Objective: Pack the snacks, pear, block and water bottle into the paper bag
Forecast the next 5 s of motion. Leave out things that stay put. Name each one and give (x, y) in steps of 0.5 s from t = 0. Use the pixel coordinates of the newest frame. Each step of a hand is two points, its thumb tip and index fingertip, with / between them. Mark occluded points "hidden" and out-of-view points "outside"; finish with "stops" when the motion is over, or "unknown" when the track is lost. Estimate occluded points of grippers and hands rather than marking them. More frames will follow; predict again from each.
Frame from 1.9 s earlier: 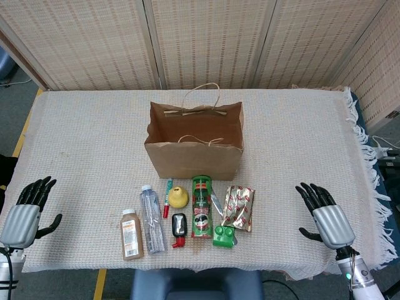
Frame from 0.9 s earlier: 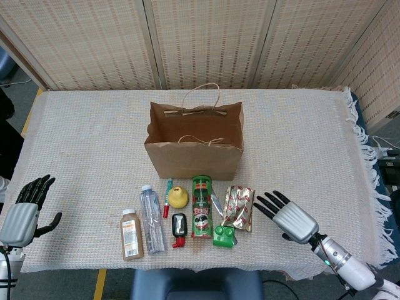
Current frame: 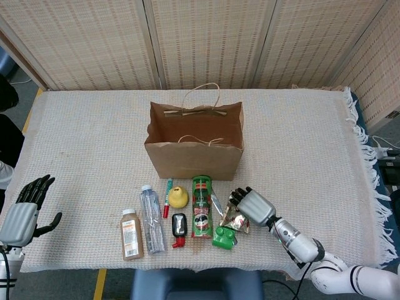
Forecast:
gold foil snack packet: (236, 212) (241, 213) (212, 187) (194, 140) (196, 126) (204, 115) (220, 122) (209, 141) hidden hidden hidden
right robot hand: (236, 211)/(230, 199) (248, 208)/(241, 196) (226, 185)/(213, 167) (208, 142)/(198, 123) (207, 129)/(198, 112) (213, 118)/(207, 100) (216, 120)/(212, 94) (212, 125)/(199, 88) (226, 175)/(201, 138) (224, 229)/(201, 216) (211, 219)/(192, 209)

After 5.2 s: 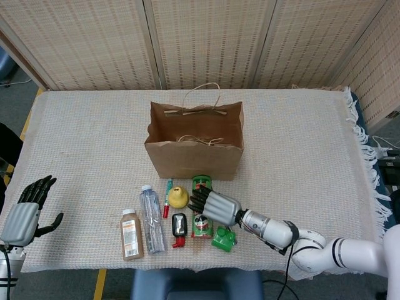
green chips can: (202, 207) (203, 207) (205, 205) (193, 193) (179, 163) (198, 127) (211, 121) (233, 107) (242, 105) (241, 109) hidden
right robot hand: (206, 214)/(188, 206) (204, 213)/(183, 204) (205, 208)/(188, 200) (199, 199)/(181, 183) (189, 177)/(173, 148) (206, 141)/(196, 110) (211, 134)/(202, 110) (227, 121)/(218, 98) (232, 120)/(222, 96) (232, 121)/(216, 91) (239, 122)/(203, 91)

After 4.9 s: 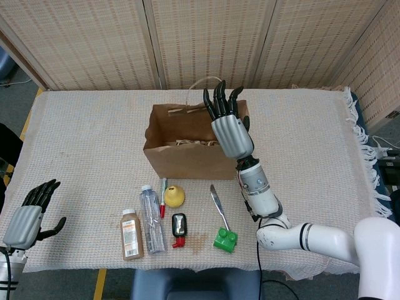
green toy block: (226, 240) (226, 240) (226, 240) (226, 240) hidden (226, 240) (223, 238) (215, 212) (205, 150) (220, 119) (214, 125)
right robot hand: (246, 117)/(206, 89) (212, 141)/(190, 101) (223, 187)/(196, 150) (241, 246)/(204, 219) (232, 254)/(197, 231) (229, 251)/(201, 233) (227, 248)/(205, 230) (220, 224)/(203, 202) (208, 166)/(199, 139) (221, 135)/(216, 106) (220, 139)/(208, 95)

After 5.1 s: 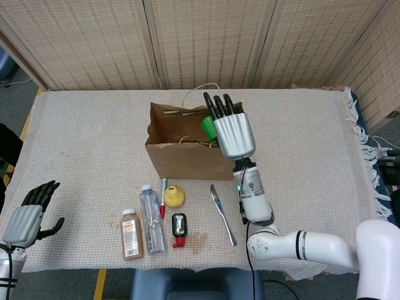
dark bottle with red cap: (179, 229) (179, 229) (179, 229) (179, 229) (179, 229) (179, 229) (182, 231) (188, 232) (186, 209) (194, 164) (217, 127)
right robot hand: (219, 141)/(205, 93) (212, 171)/(191, 126) (200, 215)/(166, 181) (193, 239)/(168, 228) (191, 238)/(169, 229) (187, 236)/(162, 225) (186, 236)/(163, 225) (189, 236)/(172, 228) (187, 216)/(169, 203) (193, 173)/(179, 153) (212, 137)/(205, 108)

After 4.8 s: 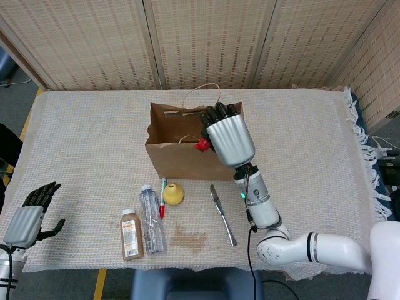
dark bottle with red cap: (212, 130) (223, 123) hidden hidden hidden hidden hidden hidden hidden hidden hidden
yellow pear: (173, 194) (173, 194) (173, 194) (173, 194) (173, 194) (173, 194) (173, 194) (173, 194) (172, 201) (164, 190) (205, 122)
right robot hand: (209, 141)/(202, 116) (217, 133)/(211, 94) (213, 140)/(200, 95) (199, 175)/(178, 135) (200, 212)/(171, 177) (205, 211)/(181, 177) (201, 209)/(177, 176) (175, 206)/(158, 183) (173, 211)/(160, 196) (168, 204)/(155, 184) (205, 139)/(200, 113)

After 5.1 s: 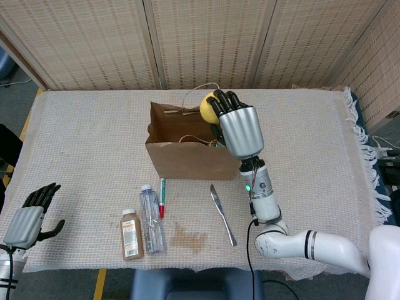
yellow pear: (214, 108) (219, 125) (207, 148) stops
left robot hand: (63, 220)/(60, 186) (62, 219)/(59, 185) (62, 219)/(58, 184) (64, 220)/(61, 186) (72, 224)/(73, 189) (114, 227)/(123, 208) (150, 221)/(164, 213) (159, 207)/(174, 199) (153, 206)/(168, 197) (144, 208)/(159, 198) (143, 212)/(157, 204)
right robot hand: (212, 126)/(209, 99) (218, 139)/(212, 104) (216, 150)/(208, 102) (275, 196)/(276, 153) (301, 221)/(304, 180) (300, 225)/(303, 183) (297, 224)/(300, 182) stops

